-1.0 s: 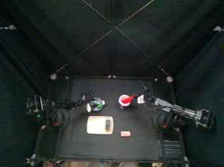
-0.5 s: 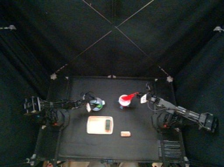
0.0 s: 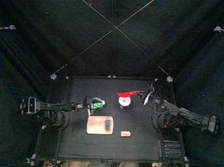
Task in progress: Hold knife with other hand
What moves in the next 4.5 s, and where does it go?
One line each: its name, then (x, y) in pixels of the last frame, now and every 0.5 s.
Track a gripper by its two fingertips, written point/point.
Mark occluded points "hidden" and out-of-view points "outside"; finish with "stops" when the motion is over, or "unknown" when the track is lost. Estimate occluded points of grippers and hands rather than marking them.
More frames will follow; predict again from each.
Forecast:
red plastic knife: (127, 94) (121, 104) (122, 112) (122, 112) (122, 112) (122, 112) (122, 112) (121, 112) (120, 112) (119, 113)
left gripper: (101, 102)/(100, 109) (105, 103)/(105, 109) (109, 111)/(109, 117) (110, 111)/(110, 117) (112, 111)/(112, 116) (113, 113)/(113, 115) (113, 113)/(113, 114) (112, 113)/(112, 114) (111, 112)/(111, 113) (110, 112)/(110, 113)
right gripper: (135, 94)/(136, 92) (129, 103)/(129, 101) (129, 110)/(129, 108) (129, 110)/(129, 108) (129, 110)/(129, 108) (129, 110)/(129, 108) (129, 110)/(129, 108) (128, 111)/(128, 109) (128, 112)/(128, 110) (126, 113)/(126, 111)

